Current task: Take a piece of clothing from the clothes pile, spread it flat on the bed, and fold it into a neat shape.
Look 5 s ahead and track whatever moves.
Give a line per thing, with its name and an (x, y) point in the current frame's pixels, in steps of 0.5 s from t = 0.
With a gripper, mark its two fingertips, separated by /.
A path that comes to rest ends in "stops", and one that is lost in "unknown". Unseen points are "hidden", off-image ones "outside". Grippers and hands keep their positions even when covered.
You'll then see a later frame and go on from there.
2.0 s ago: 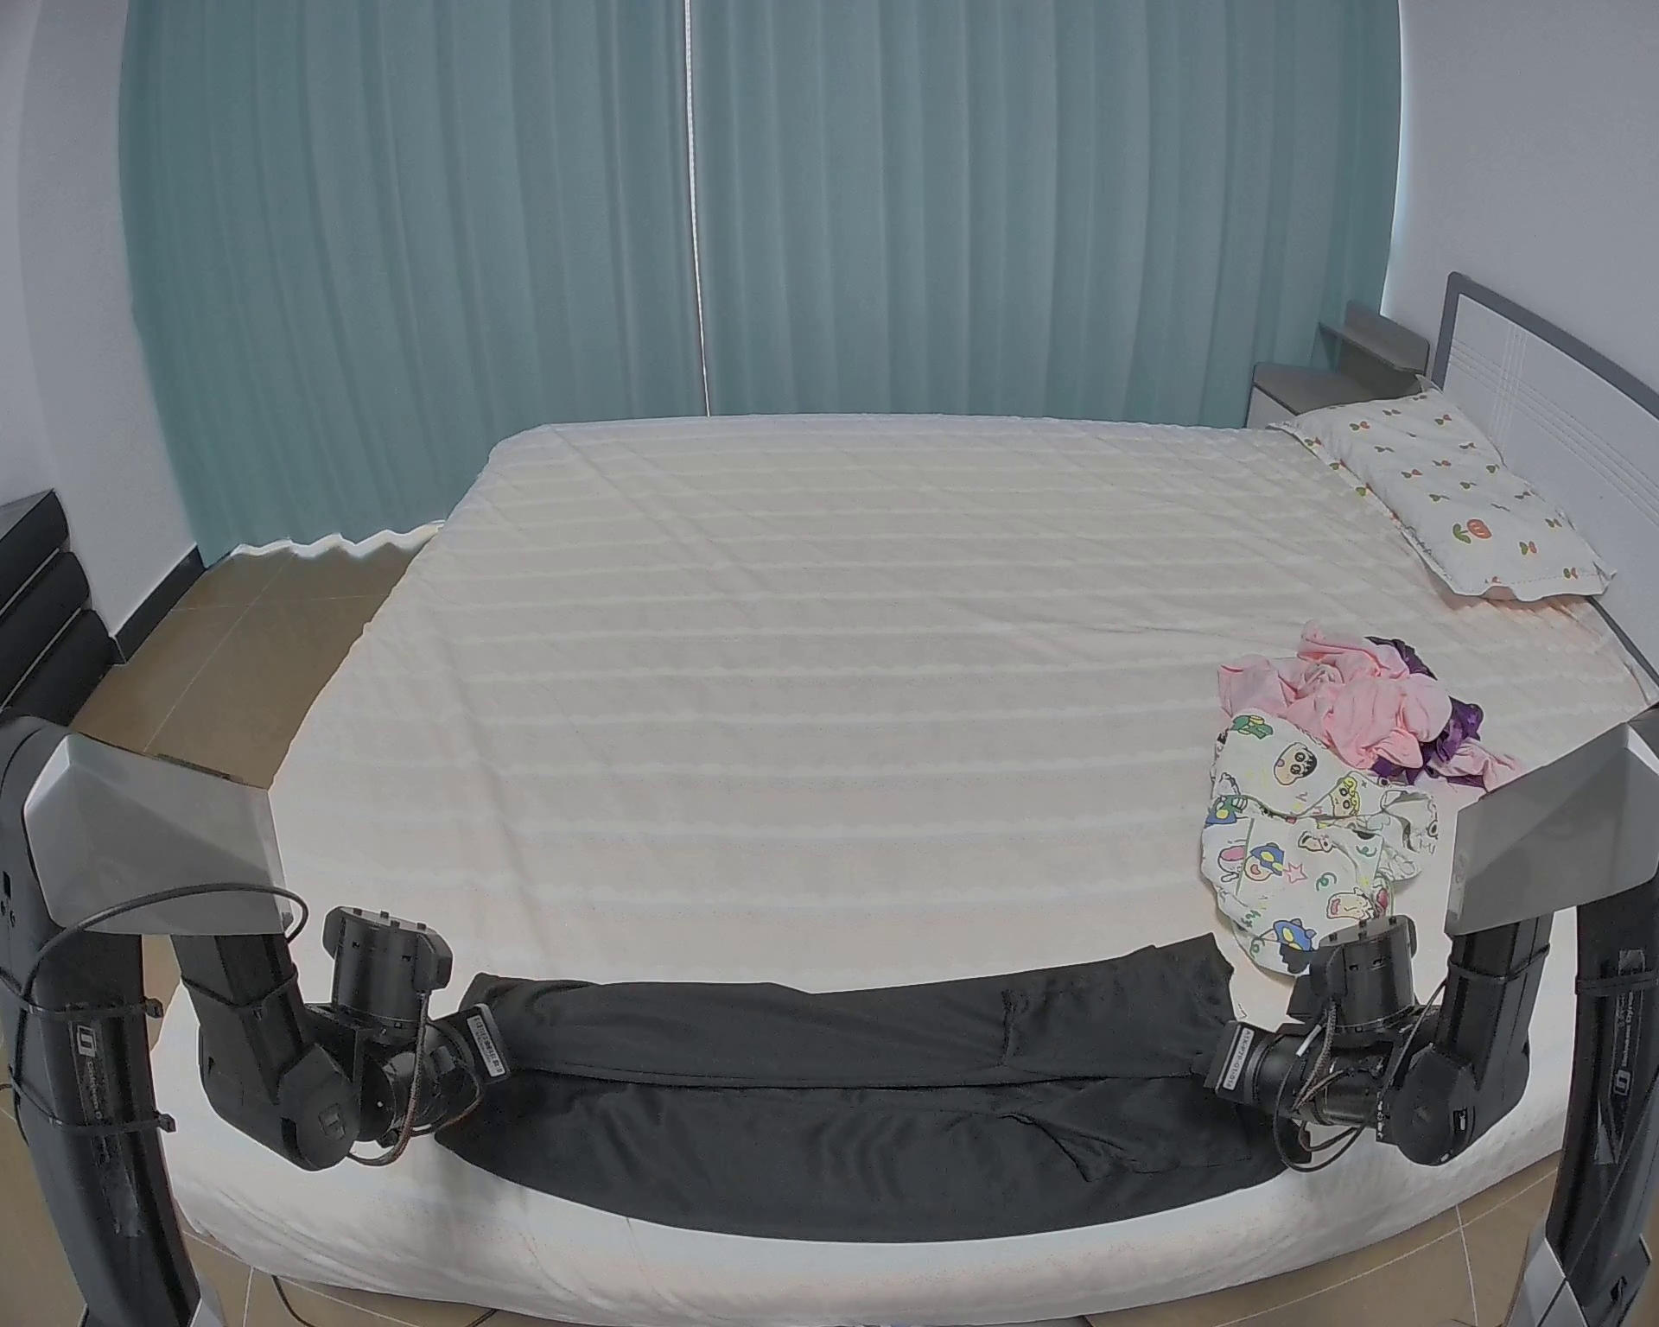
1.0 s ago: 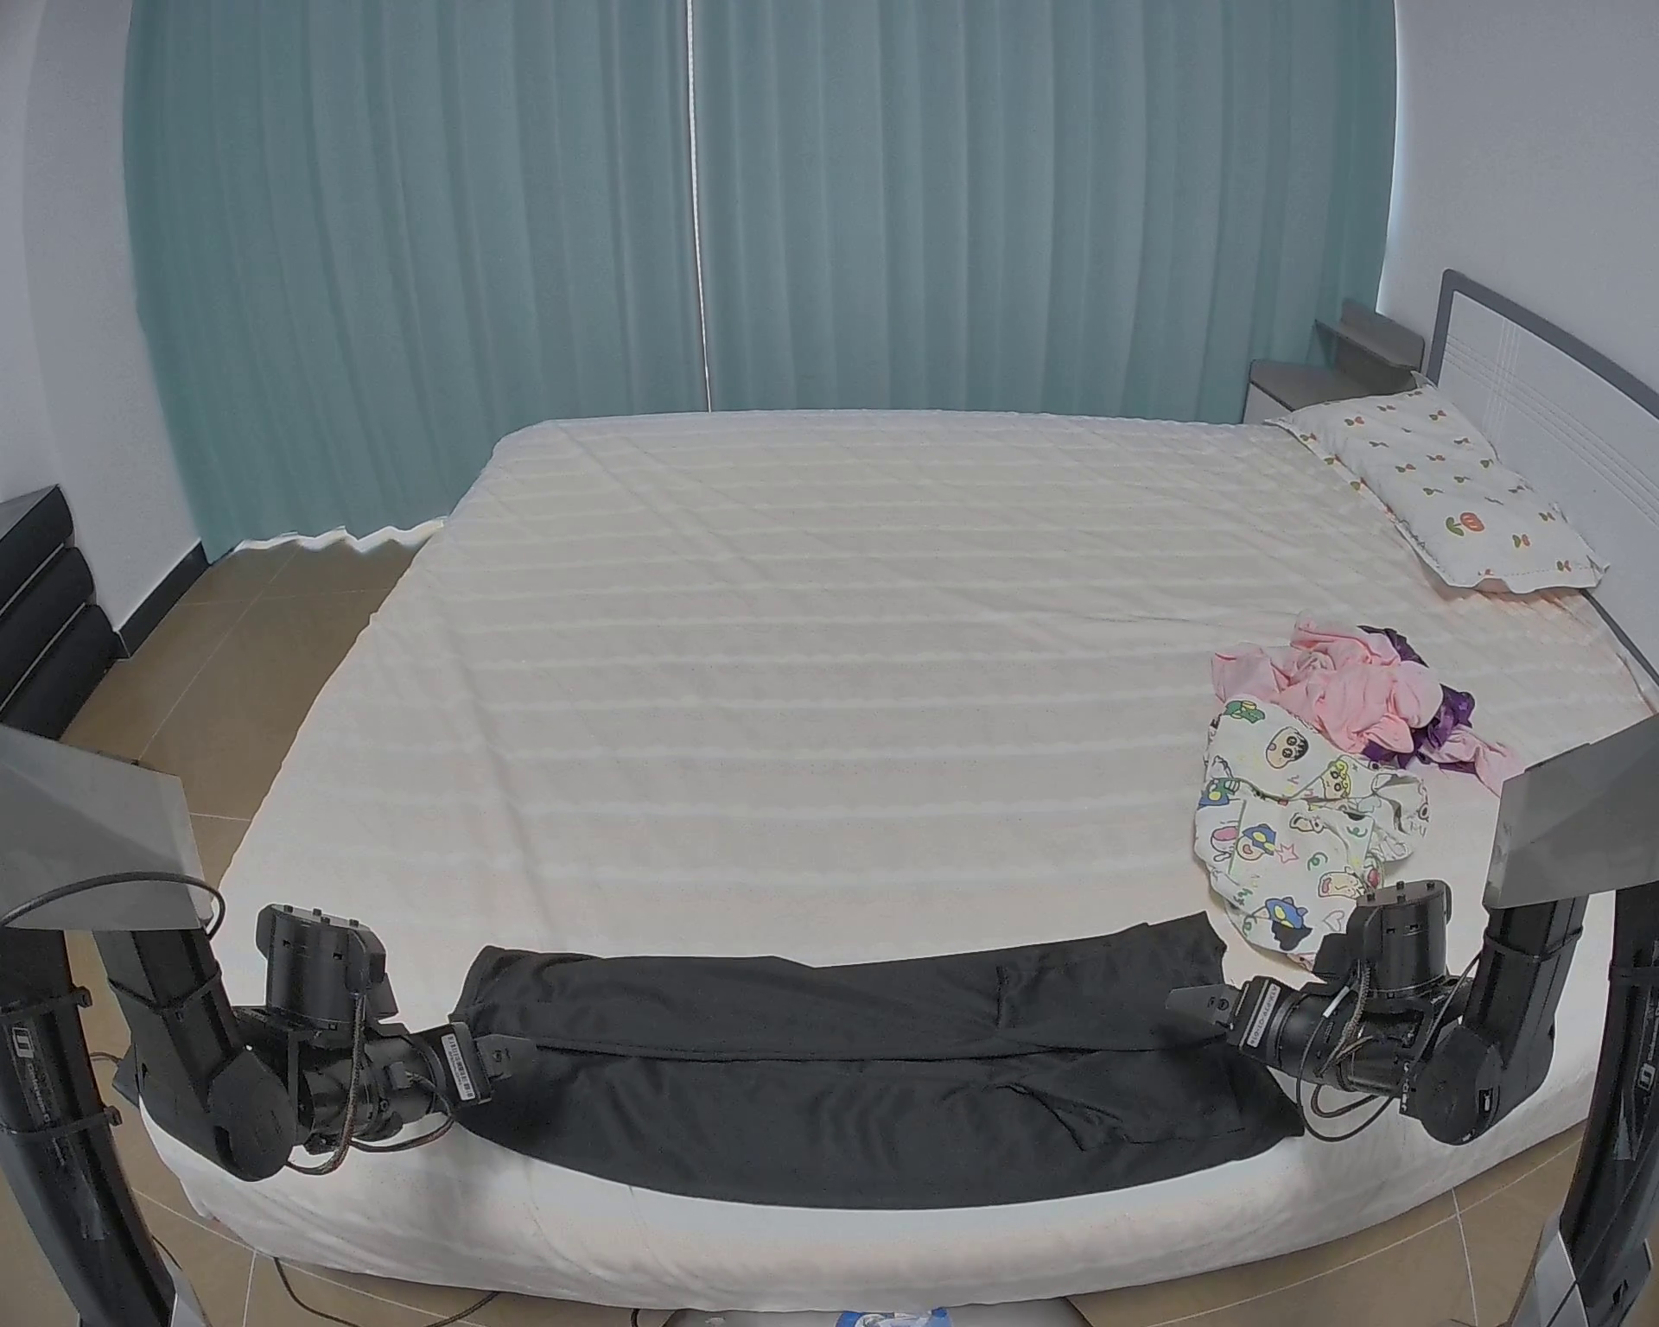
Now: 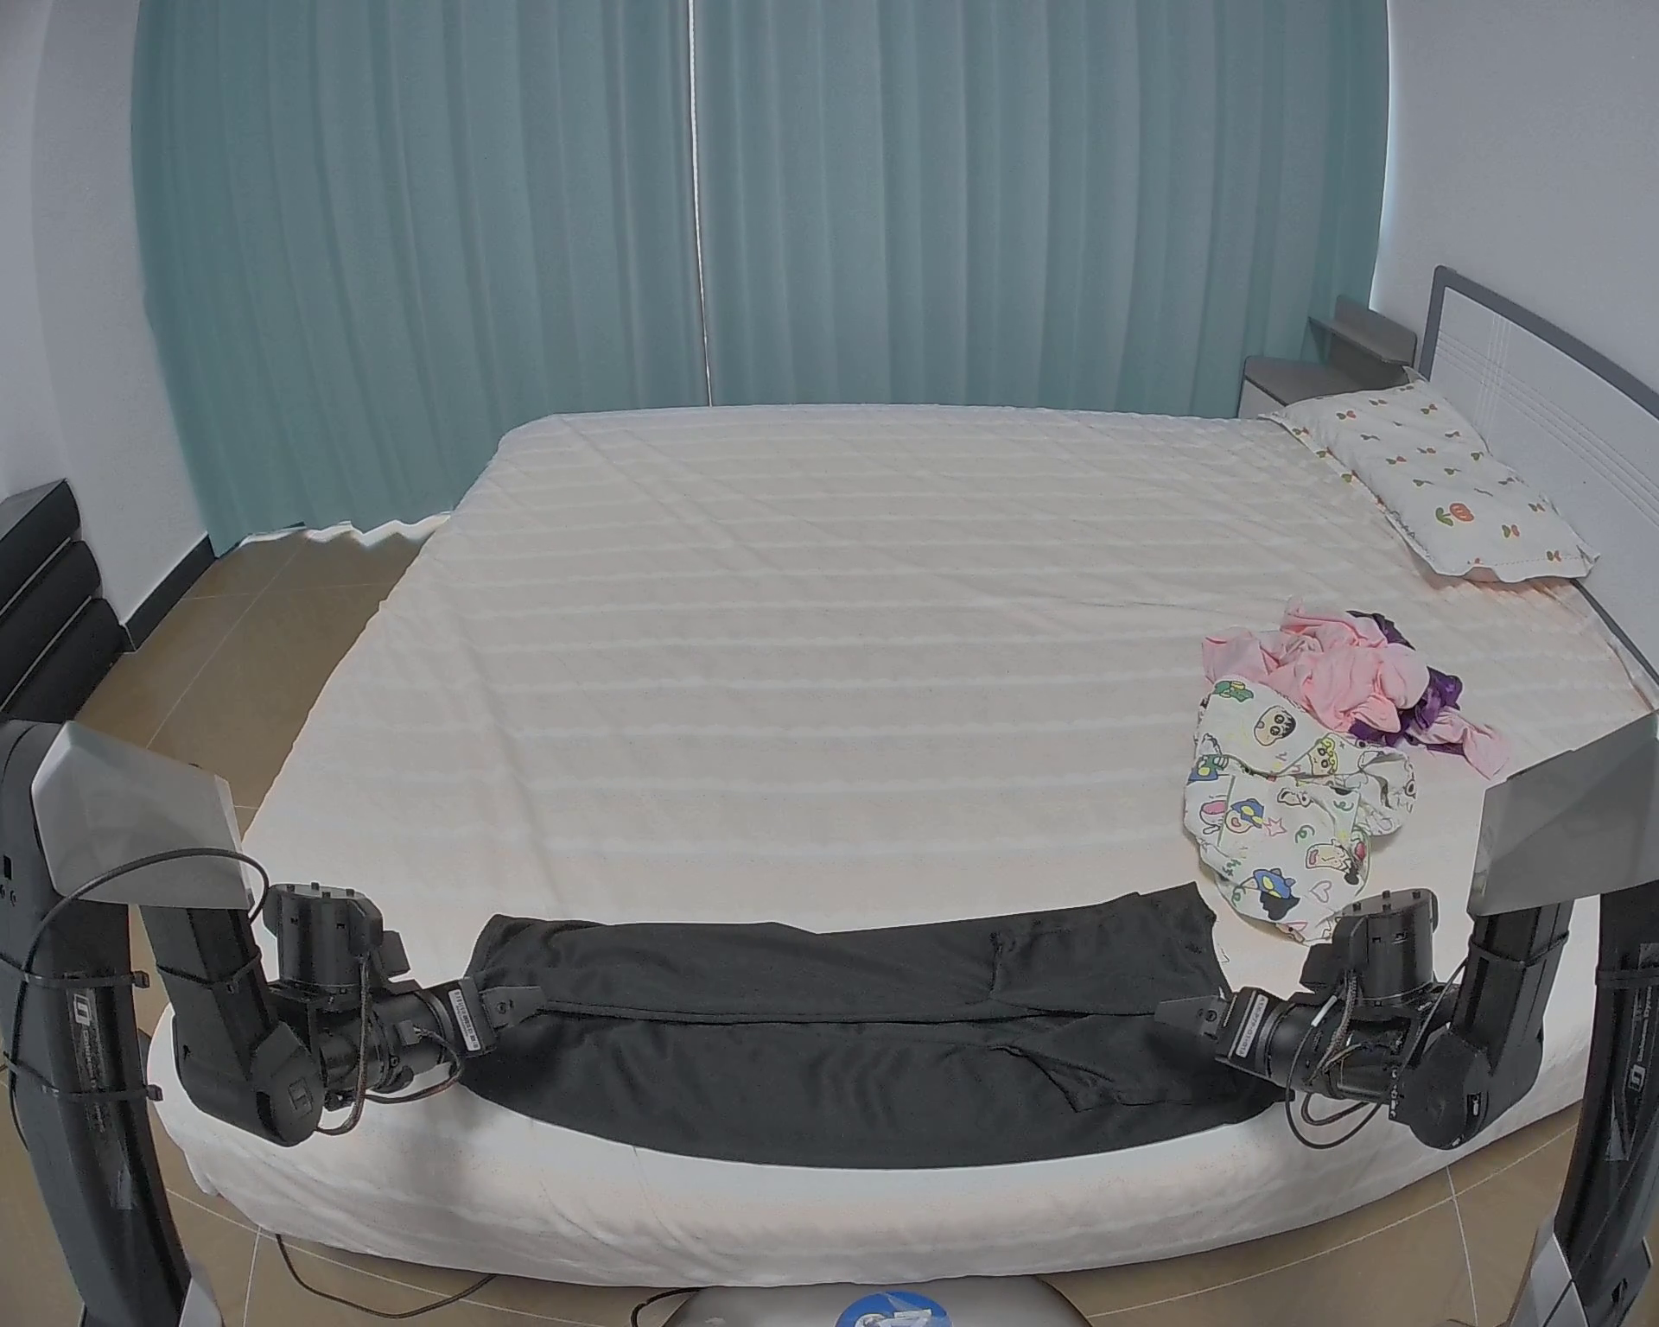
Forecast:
robot's left gripper: (448, 1017)/(538, 993) (476, 1046)/(481, 1045) (450, 1073)/(456, 1072) (442, 1100)/(447, 1100) (394, 1087)/(490, 1084) (440, 1049)/(524, 992) (469, 1022)/(508, 995) (469, 931)/(474, 928) (447, 994)/(452, 991) (421, 1024)/(499, 986) (438, 1011)/(506, 945)
robot's right gripper: (1164, 1004)/(1242, 1039) (1162, 1007)/(1241, 1041) (1163, 1007)/(1242, 1042) (1163, 1008)/(1242, 1042) (1163, 1008)/(1242, 1042) (1163, 1008)/(1242, 1043) (1161, 1012)/(1240, 1046) (1161, 1011)/(1240, 1045) (1161, 1012)/(1240, 1045) (1167, 988)/(1243, 1027) (1173, 937)/(1241, 987)

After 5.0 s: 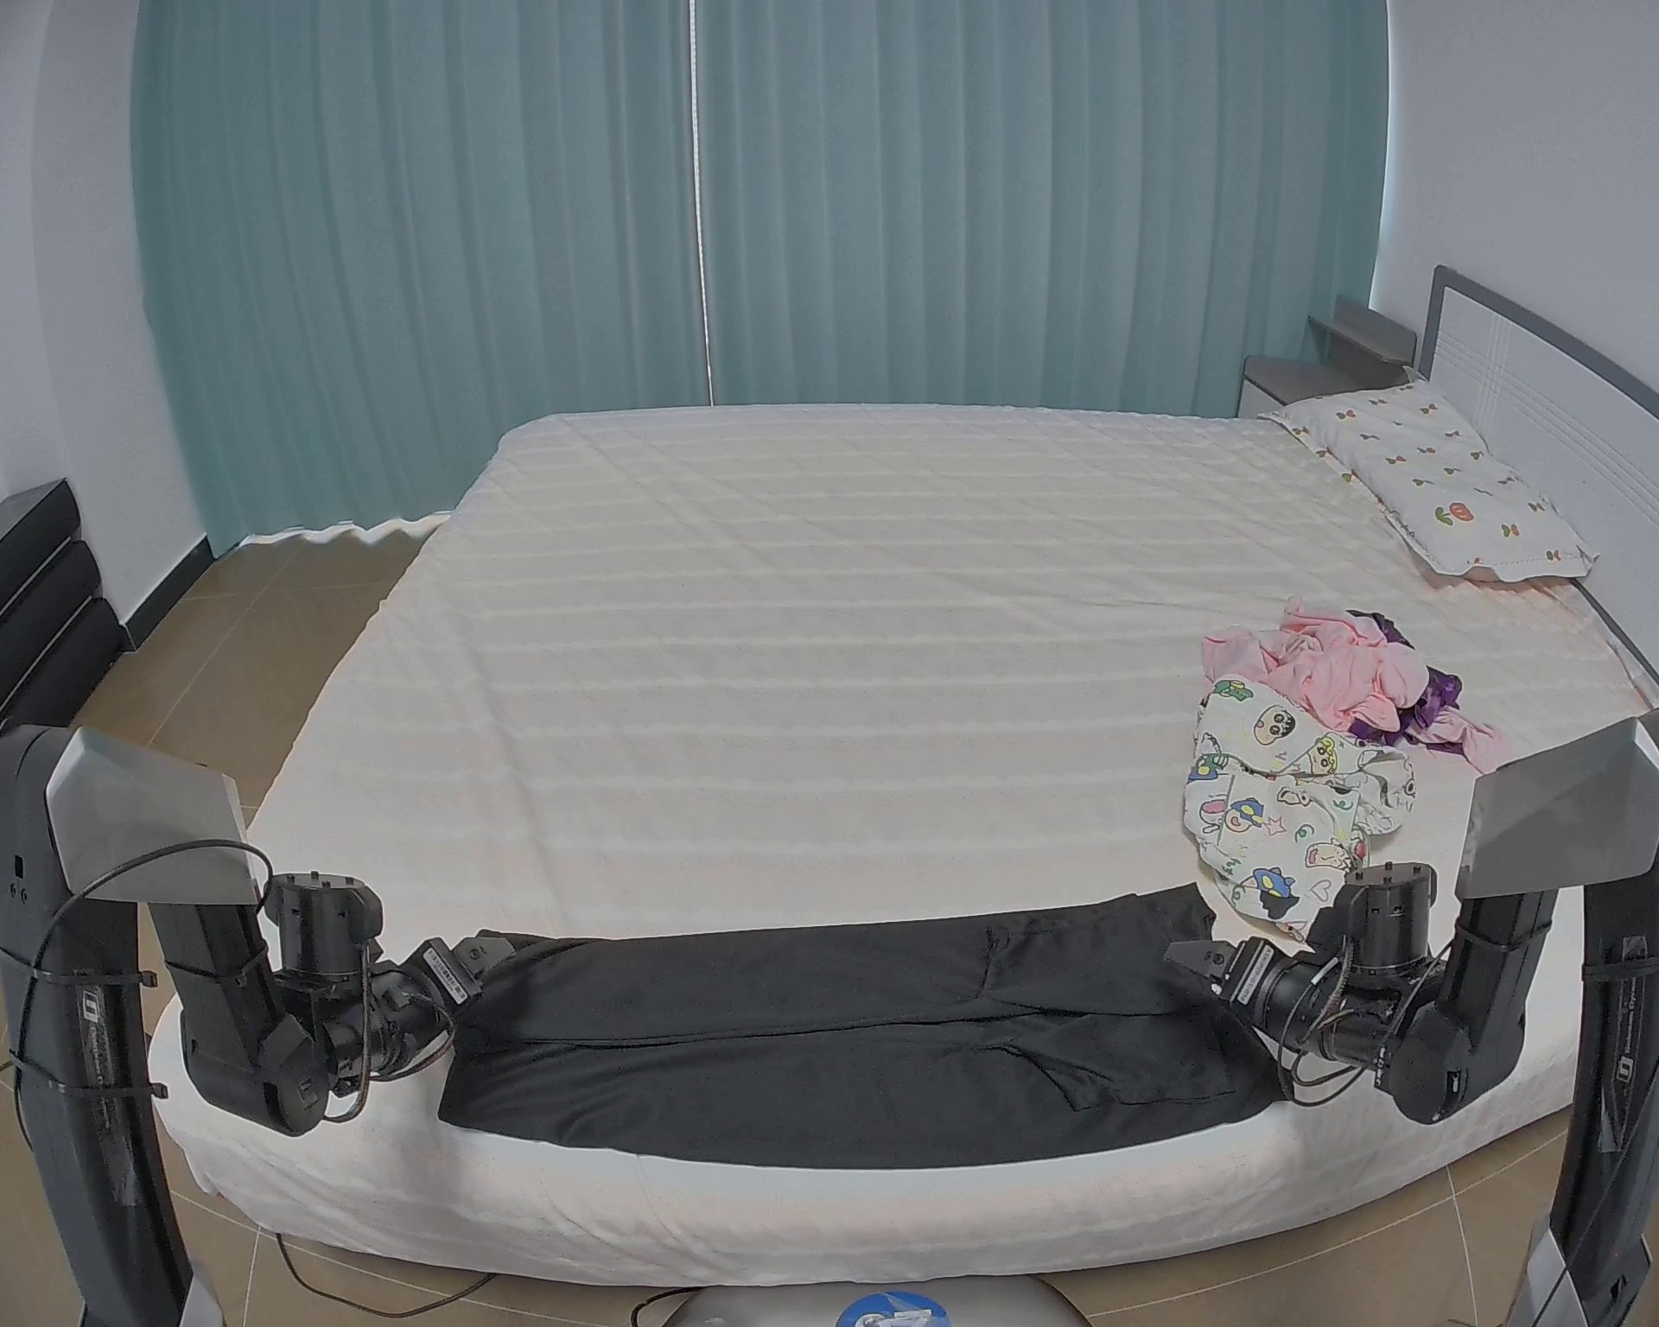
black trousers: (868, 1031) (868, 1031) (868, 1031) (868, 1031) (868, 1031) (868, 1031) (868, 1031) (868, 1031) (868, 1014) (868, 997) (867, 991)
robot's left gripper: (438, 1011)/(506, 945) (437, 999)/(497, 926) (437, 998)/(497, 925) (437, 998)/(498, 925) (438, 997)/(498, 924) (439, 997)/(500, 925) (433, 1021)/(505, 962) (434, 1067)/(520, 1035) (441, 1068)/(529, 1048) (463, 1061)/(528, 1046) (466, 1083)/(471, 1082)
robot's right gripper: (1173, 937)/(1241, 987) (1135, 860)/(1199, 910) (1101, 884)/(1160, 921) (1143, 906)/(1147, 909) (1145, 894)/(1167, 909) (1129, 820)/(1197, 870) (1167, 885)/(1231, 946) (1175, 927)/(1237, 990) (1169, 937)/(1233, 998) stops

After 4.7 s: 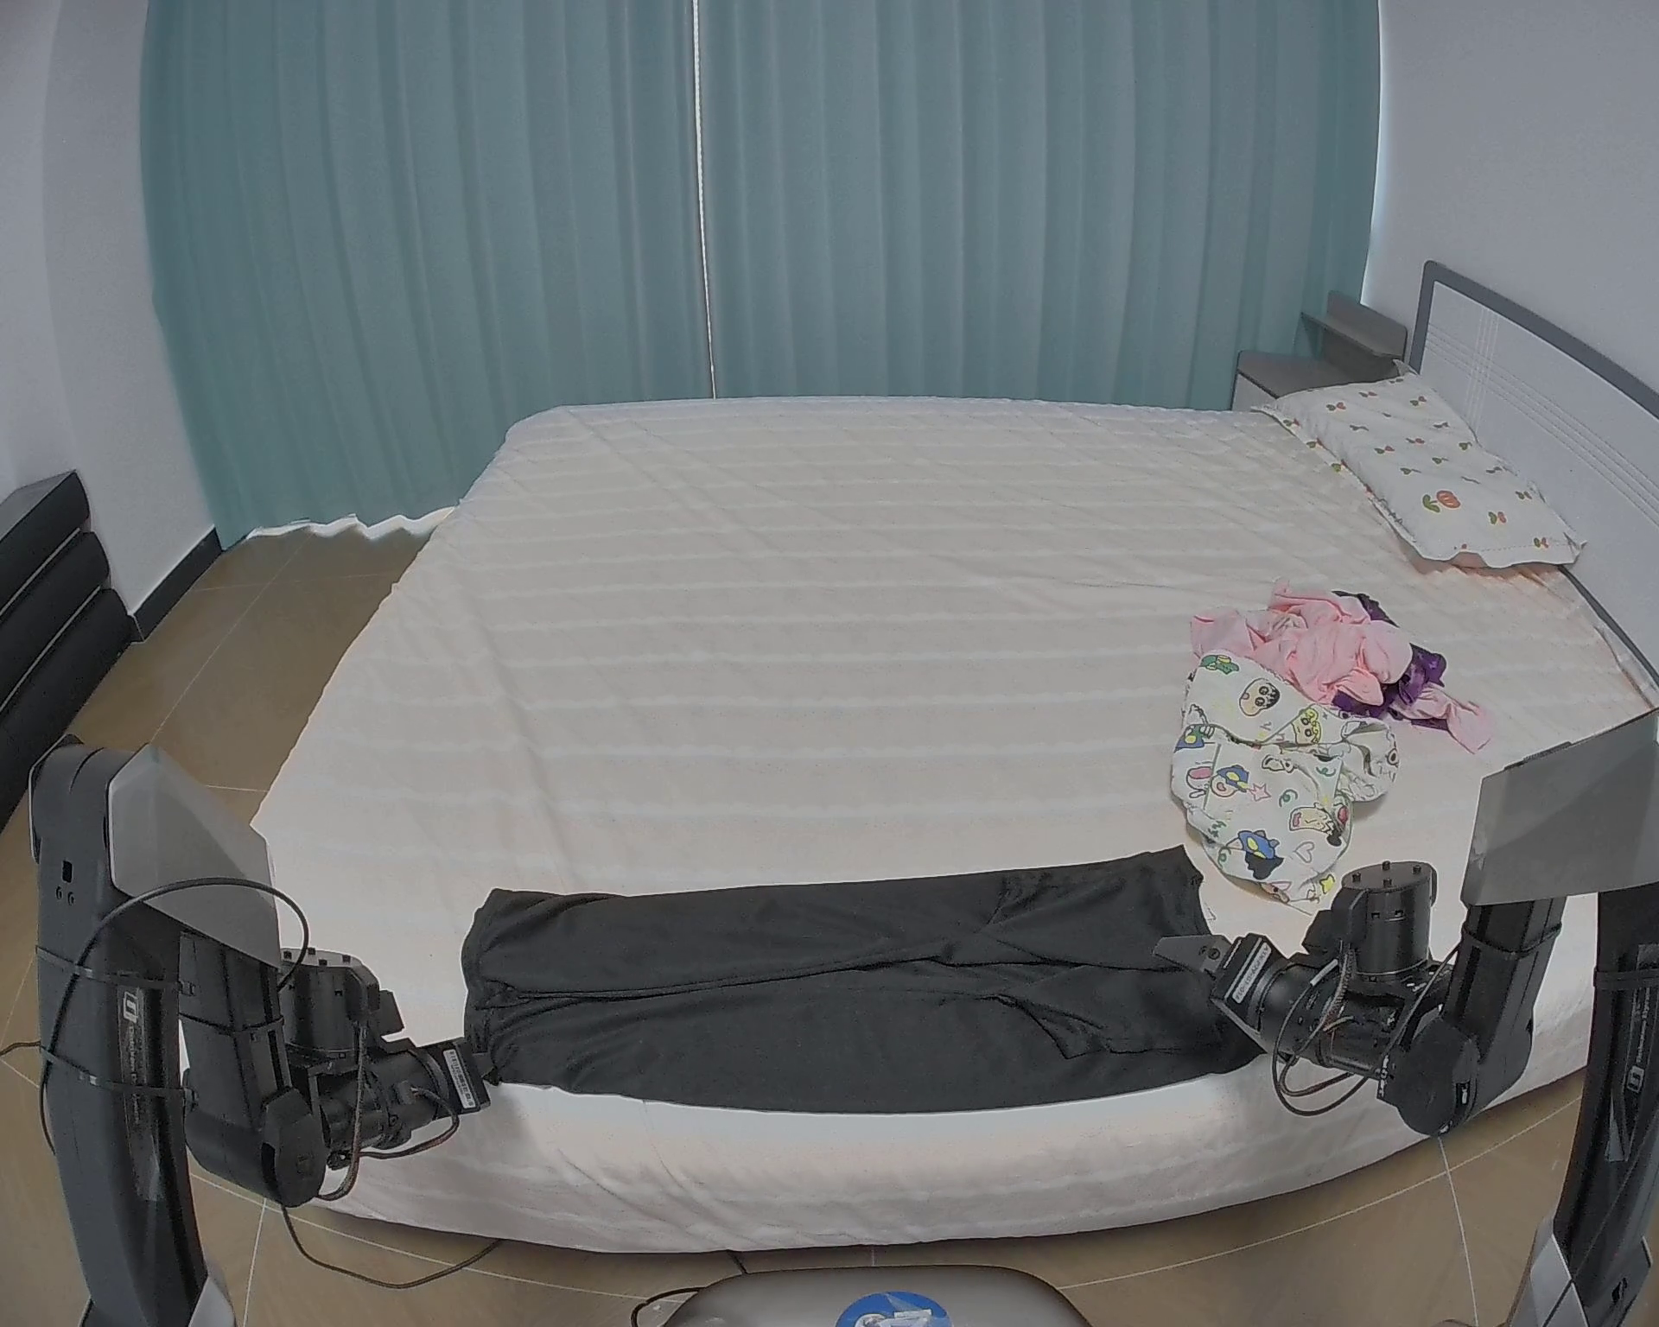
black trousers: (868, 990) (865, 991) (862, 992) (861, 993) (863, 1015) (867, 1058) (868, 1068) (868, 1068) (858, 1069) (841, 1070) (772, 1060)
robot's left gripper: (474, 1064)/(482, 1062) (455, 1078)/(460, 1077) (439, 1077)/(445, 1077) (401, 1057)/(493, 1036) (399, 1008)/(485, 972) (427, 1024)/(514, 1003) (429, 1054)/(522, 1048) (456, 1073)/(547, 1078) (498, 1080)/(506, 1080) (436, 1046)/(444, 1045) (339, 977)/(346, 975)

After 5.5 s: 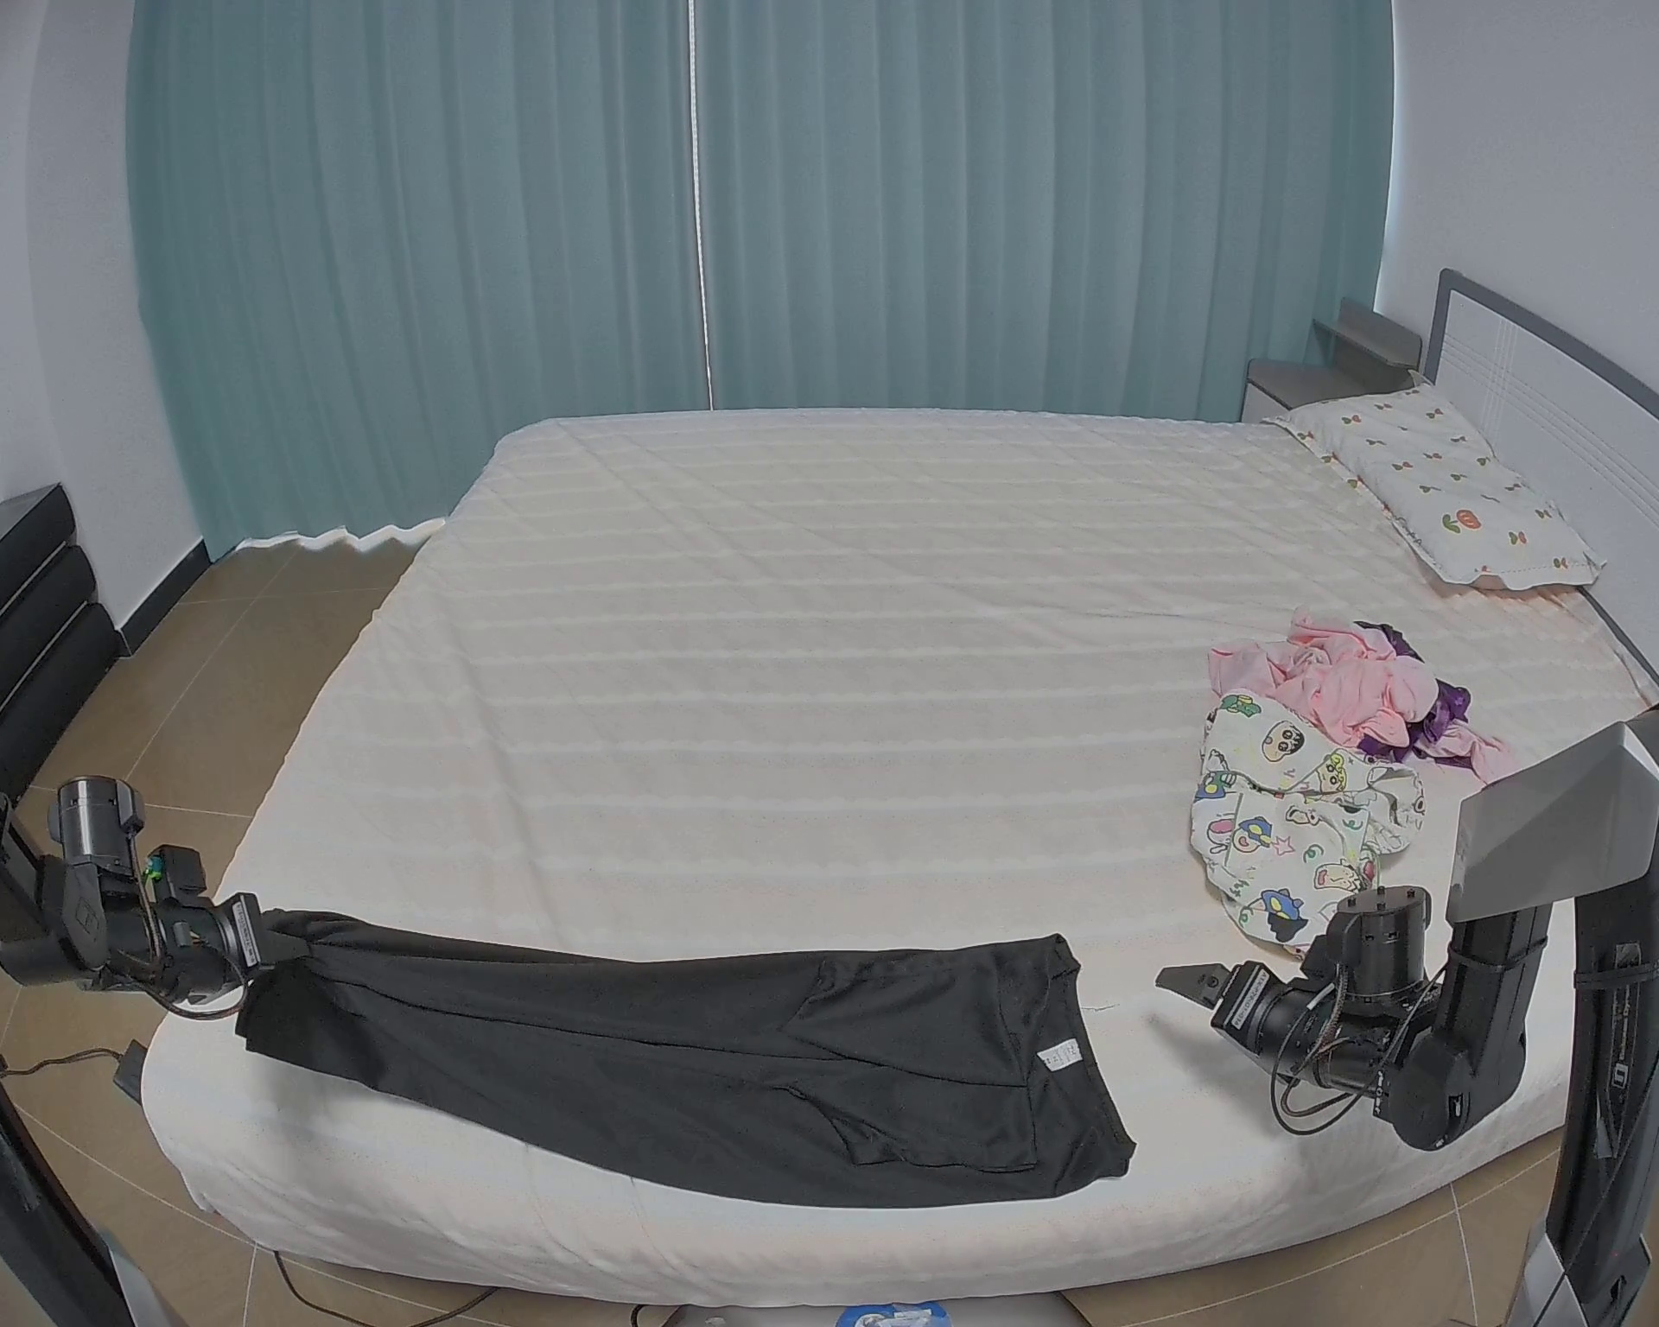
black trousers: (723, 1060) (734, 1060) (739, 1026) (745, 1027) (714, 1032) (664, 1037) (656, 1048) (656, 1050) (670, 1044) (704, 1032) (738, 1019)
robot's left gripper: (313, 953)/(319, 950) (356, 981)/(363, 978) (360, 968)/(367, 966) (417, 946)/(425, 943) (531, 938)/(540, 935) (683, 952)/(693, 950) (715, 994)/(832, 963) (614, 980)/(731, 934) (540, 1017)/(633, 946) (529, 1016)/(613, 940) (468, 981)/(532, 889)
robot's right gripper: (1165, 970)/(1231, 1026) (1166, 968)/(1232, 1023) (1165, 970)/(1231, 1024) (1161, 973)/(1228, 1027) (1161, 973)/(1228, 1027) (1160, 978)/(1227, 1031) (1158, 984)/(1226, 1035) (1157, 985)/(1226, 1037) (1155, 988)/(1223, 1039) (1152, 981)/(1220, 1033) (1120, 956)/(1195, 1003)

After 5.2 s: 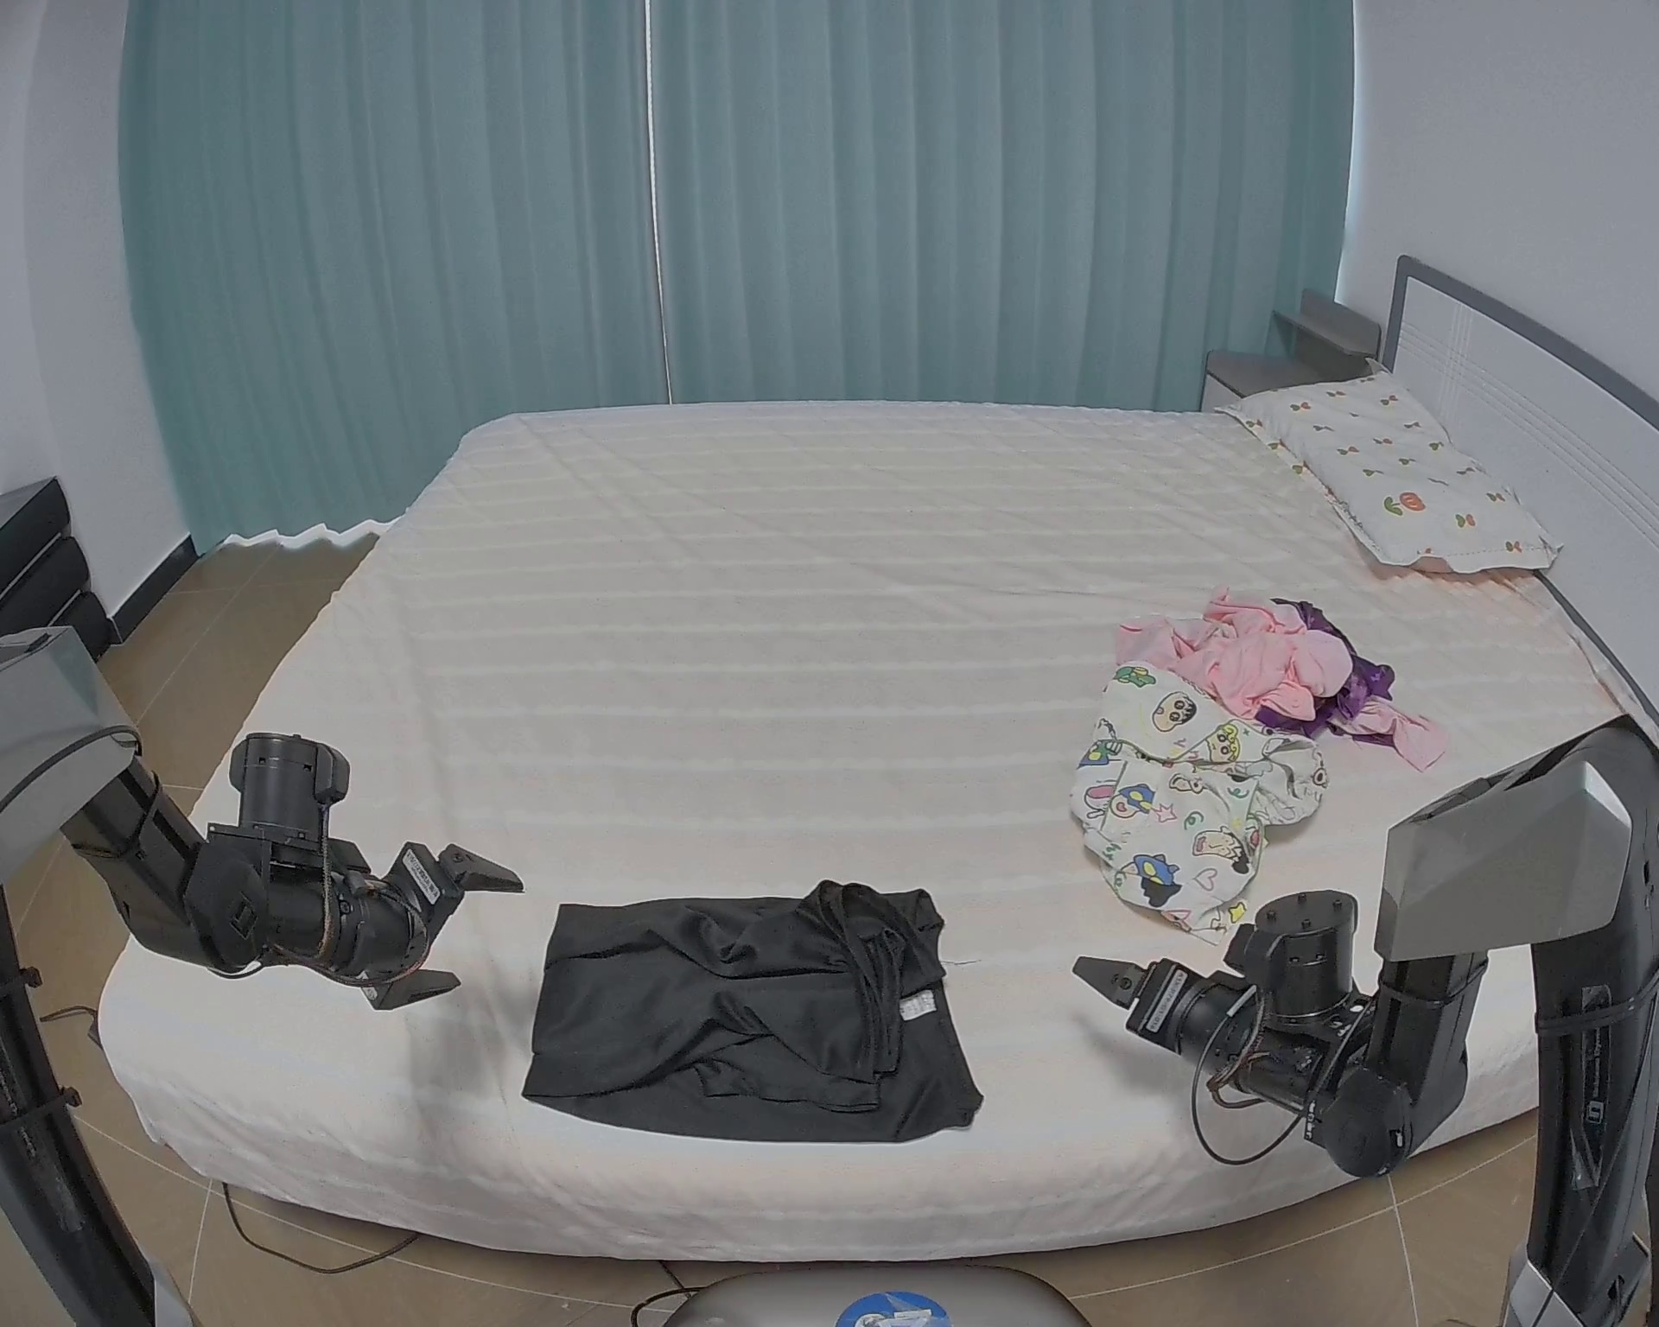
black trousers: (752, 1013) (873, 1016) (933, 1021) (946, 1026) stops
robot's left gripper: (455, 977)/(515, 884) (453, 984)/(512, 891) (456, 993)/(515, 902) (456, 995)/(516, 905) (456, 996)/(516, 905) (456, 997)/(516, 906) (457, 996)/(517, 906) (474, 992)/(536, 902) (519, 981)/(579, 883) (534, 985)/(598, 891) (535, 988)/(599, 894)
robot's right gripper: (1075, 955)/(1157, 996) (998, 922)/(1097, 950) (968, 887)/(1079, 890) (980, 895)/(1061, 896) (1084, 900)/(1089, 901) (1072, 861)/(1153, 900) (1066, 918)/(1153, 956) (1040, 1002)/(1125, 1032) (1063, 1031)/(1079, 1036) (1108, 1060)/(1113, 1061) (1158, 1058)/(1163, 1058)

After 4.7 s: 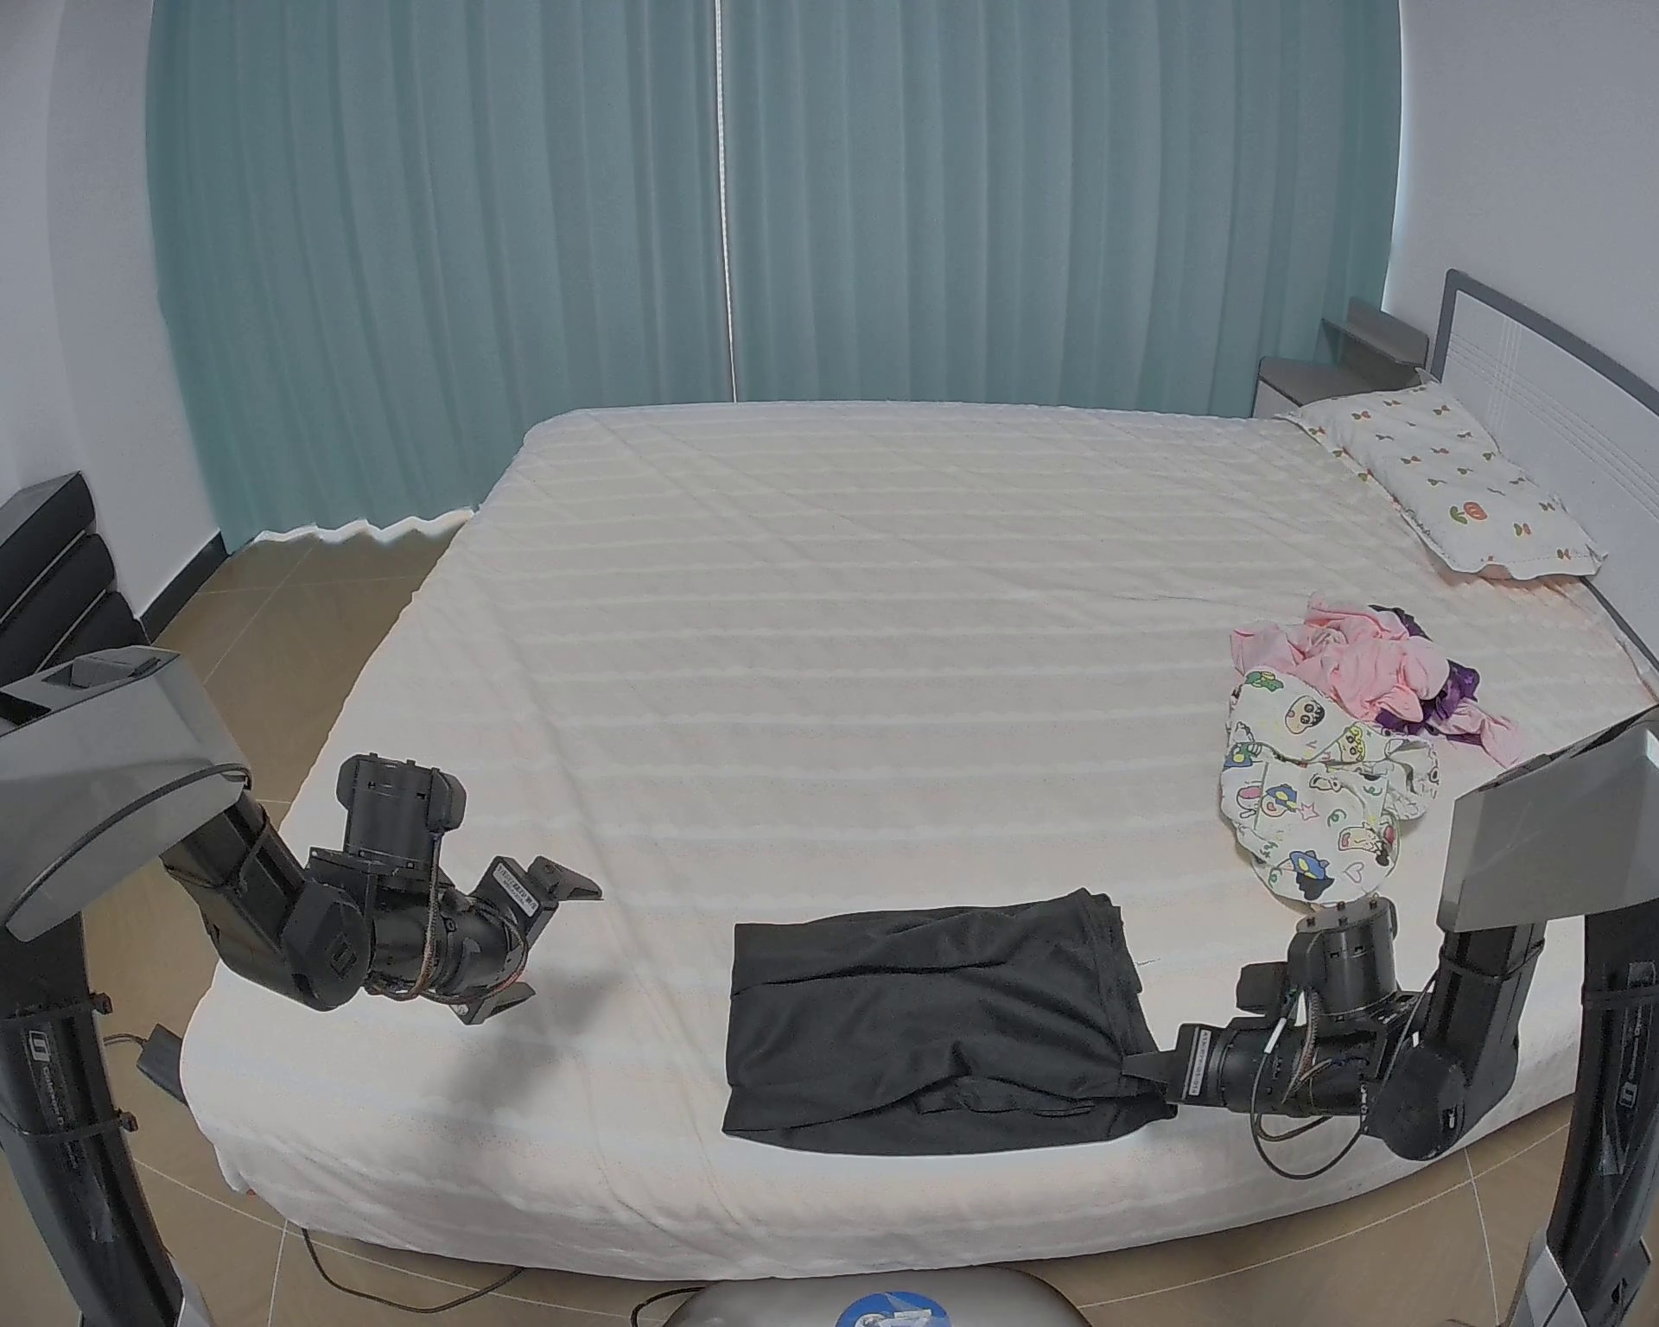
robot's right gripper: (1137, 1055)/(1141, 1055) (1155, 1066)/(1160, 1067) (1108, 1001)/(1186, 1013) (1051, 873)/(1125, 907) (1031, 848)/(1103, 880) (1028, 873)/(1100, 904) (1070, 903)/(1074, 905) (1090, 888)/(1094, 890) (1113, 881)/(1116, 883) (1119, 887)/(1128, 891) (1096, 866)/(1167, 913)

